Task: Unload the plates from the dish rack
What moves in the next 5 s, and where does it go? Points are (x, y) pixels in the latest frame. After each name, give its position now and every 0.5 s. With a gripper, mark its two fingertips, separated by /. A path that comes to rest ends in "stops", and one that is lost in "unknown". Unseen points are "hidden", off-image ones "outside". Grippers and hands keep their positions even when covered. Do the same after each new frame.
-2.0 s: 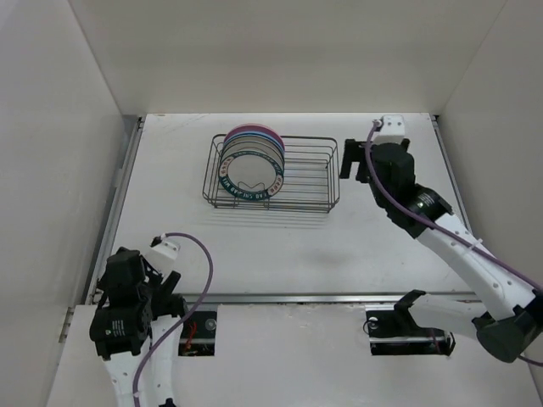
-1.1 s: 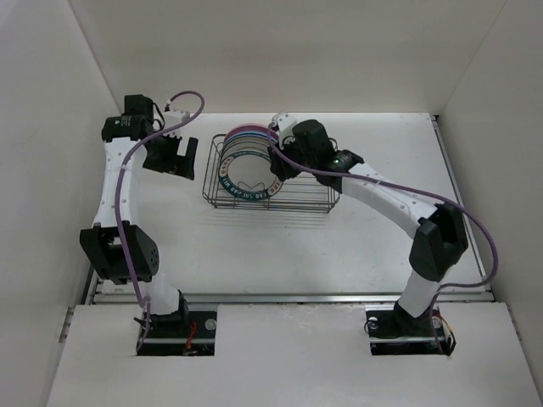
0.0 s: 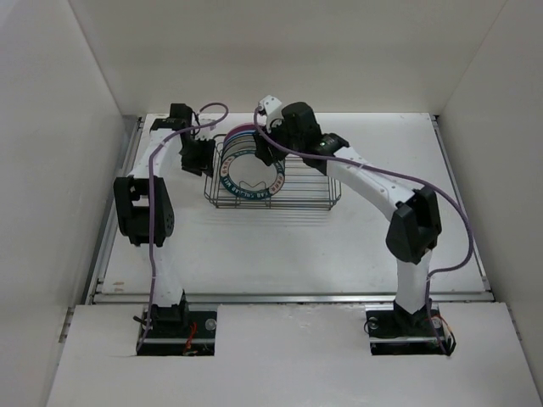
white plate with green lettered rim: (252, 175) (250, 170) (248, 163) (250, 186) (250, 237) (250, 245) (248, 243) (249, 245) (248, 246) hidden hidden
white plate with thin dark outline pattern: (253, 166) (252, 167) (251, 168) (253, 164) (257, 159) (257, 158) (257, 158) (249, 165) (243, 188) (244, 228) (244, 248)
robot's left gripper: (203, 175)/(212, 176) (211, 176)/(212, 176) (212, 176)/(213, 175) (216, 173)/(217, 172) stops
robot's right gripper: (256, 155)/(268, 144) (264, 160)/(264, 160) (275, 126)/(275, 126) (275, 209)/(276, 209) (268, 228)/(277, 222) (267, 183)/(280, 173) (275, 153)/(282, 150) (281, 145)/(282, 145) (274, 177)/(275, 177) (266, 233)/(277, 224) (269, 174)/(289, 160)

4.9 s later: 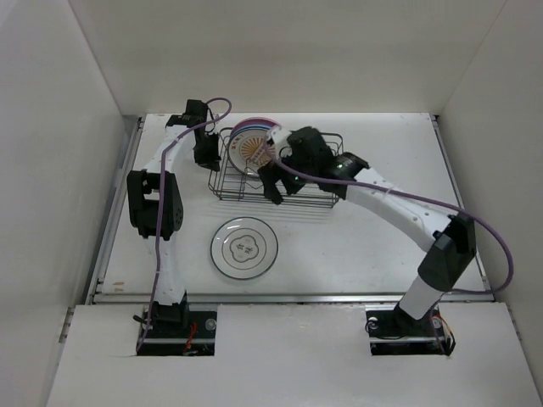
plate with orange sunburst pattern: (258, 153) (257, 152) (252, 146) (259, 145) (240, 249) (240, 269) stops
blue plate: (259, 147) (259, 148) (259, 149) (260, 153) (259, 154) (258, 154) (255, 150) (293, 129) (377, 139) (379, 187) (375, 192)
robot's left gripper: (218, 170)/(219, 169) (218, 170)/(219, 170) (217, 168)/(218, 168) (218, 169)/(220, 169) (220, 169)/(221, 169) (220, 169)/(221, 169) (220, 169)/(221, 169) (219, 168)/(220, 168) (217, 168)/(220, 168) (206, 150)/(229, 153) (229, 108)/(248, 124)
robot's right gripper: (266, 193)/(286, 176) (274, 149)/(282, 144) (276, 142)/(277, 141) (290, 140)/(291, 139) (263, 233)/(266, 230) (261, 179)/(283, 160) (267, 153)/(275, 145) (293, 116)/(296, 114) (387, 170)/(390, 172) (380, 206)/(381, 209) (374, 200)/(382, 221)

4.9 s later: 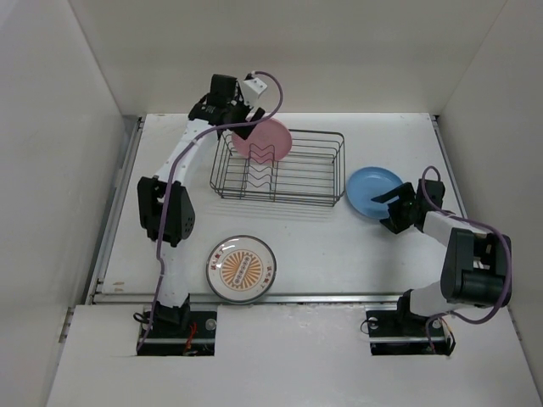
pink plate: (262, 140) (264, 137) (260, 131) (254, 126) (262, 113) (269, 98) (289, 135) (306, 144) (327, 151) (385, 151) (393, 158)
black wire dish rack: (278, 165) (279, 165) (278, 163) (281, 154) stops
robot's left gripper: (227, 111)/(248, 128) (240, 124)/(242, 126) (236, 118)/(238, 120) (229, 116)/(231, 117) (236, 102)/(238, 104) (232, 85)/(234, 87) (261, 140)/(263, 140) (266, 151)/(273, 153) (265, 144)/(289, 147) (233, 148)/(257, 152) (213, 149)/(241, 156)
robot's right gripper: (374, 200)/(382, 220) (379, 200)/(392, 219) (381, 190)/(397, 206) (375, 173)/(387, 179) (349, 164)/(365, 169) (318, 154)/(341, 154) (315, 150)/(333, 150) (328, 160)/(329, 161) (357, 165)/(358, 166) (397, 175)/(398, 176) (413, 186)/(413, 186)

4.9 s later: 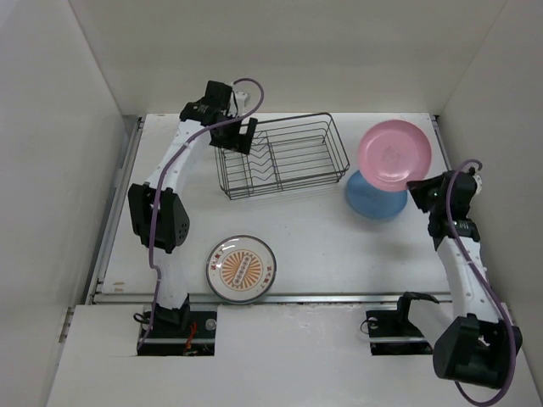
pink plate: (395, 155) (383, 179) (378, 191) stops
robot's left gripper: (220, 145)/(248, 152) (209, 166)/(233, 173) (219, 153)/(222, 154) (213, 163)/(223, 165) (207, 163)/(230, 168) (197, 135)/(226, 140) (197, 140)/(226, 145) (194, 144)/(224, 150) (194, 144)/(223, 150) (190, 141)/(221, 146) (124, 144)/(161, 137)
robot's right gripper: (410, 182)/(411, 183) (395, 215)/(395, 216) (393, 195)/(403, 214) (426, 164)/(441, 186) (443, 169)/(462, 194) (435, 179)/(457, 202) (394, 177)/(413, 190) (365, 188)/(386, 193) (368, 189)/(389, 193) (412, 142)/(441, 159) (472, 180)/(502, 208)

